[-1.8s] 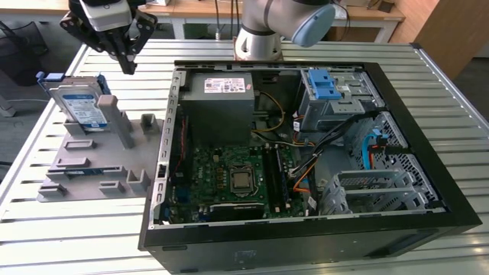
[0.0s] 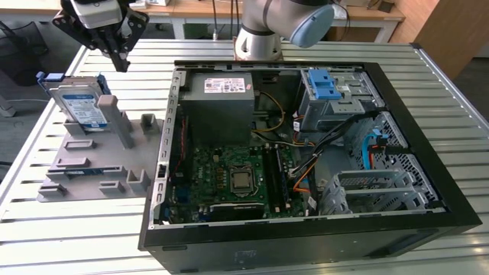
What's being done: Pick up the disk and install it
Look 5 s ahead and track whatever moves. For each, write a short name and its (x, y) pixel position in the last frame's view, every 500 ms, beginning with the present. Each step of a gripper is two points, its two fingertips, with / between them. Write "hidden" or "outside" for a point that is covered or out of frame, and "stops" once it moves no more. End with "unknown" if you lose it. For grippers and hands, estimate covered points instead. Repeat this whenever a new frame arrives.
gripper: (124, 69)/(123, 69) (121, 67)/(121, 67) (121, 68)/(120, 68) (118, 68)/(117, 68) (115, 65)/(114, 65) (110, 66)/(110, 66) (107, 66)/(106, 66) (103, 67)/(103, 67) (100, 68)/(99, 68) (96, 68)/(95, 68) (91, 69)/(91, 69)

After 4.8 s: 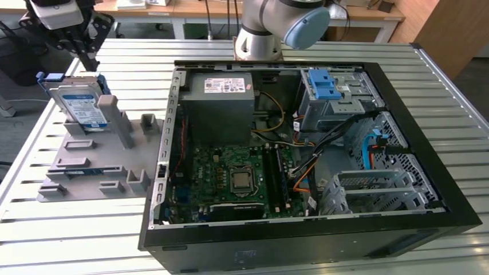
gripper: (93, 68)/(93, 68) (89, 69)/(88, 69) (83, 69)/(83, 69) (78, 69)/(78, 69) (74, 69)/(74, 69) (74, 70)/(73, 70) (73, 69)/(72, 69) (69, 69)/(68, 69) (64, 68)/(63, 68) (59, 68)/(59, 68) (55, 67)/(55, 67)

